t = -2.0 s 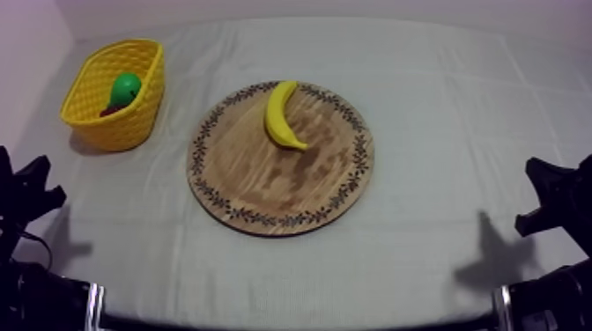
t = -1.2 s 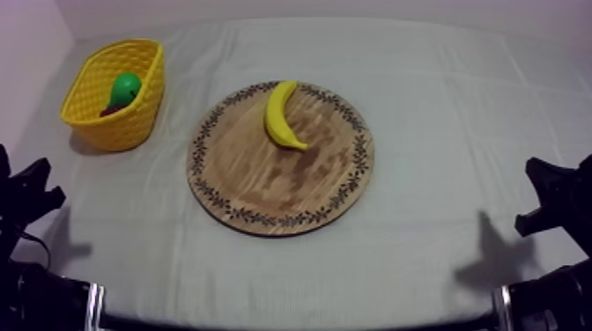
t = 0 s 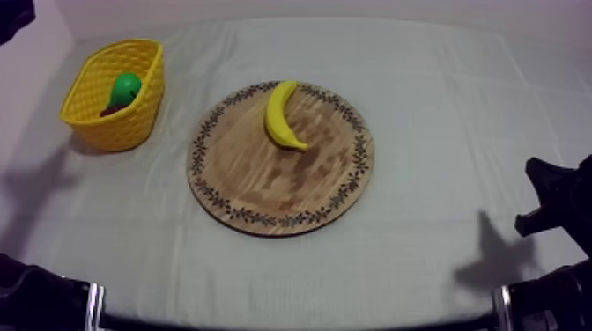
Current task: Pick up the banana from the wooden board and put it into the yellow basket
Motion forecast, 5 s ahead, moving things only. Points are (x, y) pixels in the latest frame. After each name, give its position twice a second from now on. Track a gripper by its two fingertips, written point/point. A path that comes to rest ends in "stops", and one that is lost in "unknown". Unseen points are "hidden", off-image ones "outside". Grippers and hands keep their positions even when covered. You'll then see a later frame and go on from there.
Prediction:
robot's left gripper: (28, 23)/(28, 23) outside outside (210, 13)/(210, 13) (240, 32)/(240, 32) (225, 37)/(261, 42) (226, 55)/(272, 63) (245, 97)/(289, 105) (258, 114)/(298, 119) (260, 118)/(297, 122) (271, 116)/(289, 119)

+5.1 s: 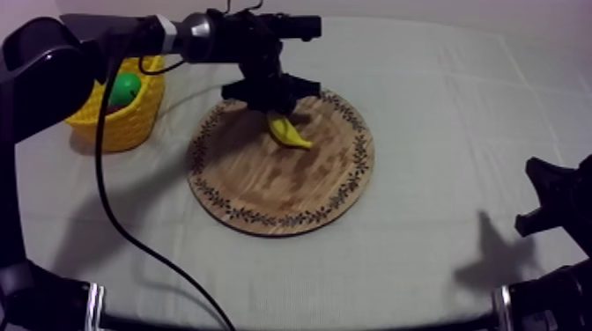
yellow banana: (281, 116) (263, 81) (171, 34) (73, 40) (65, 36) (81, 49) (104, 68) (112, 77) (117, 87) (118, 95) (118, 95)
robot's left gripper: (270, 116)/(288, 119) (252, 82)/(272, 84) (166, 31)/(186, 30) (70, 25)/(89, 25) (55, 17)/(72, 17) (77, 34)/(94, 34) (103, 59)/(119, 60) (112, 70)/(128, 70) (101, 63)/(131, 62) (92, 62)/(131, 60) (78, 36)/(89, 35)

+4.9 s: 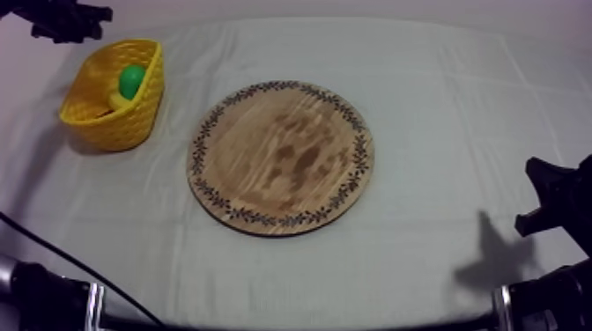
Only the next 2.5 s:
robot's left gripper: (81, 41)/(101, 40) (47, 26)/(48, 26) (9, 60)/(9, 60) (8, 118)/(8, 118) (34, 160)/(34, 160) (43, 168)/(43, 168)

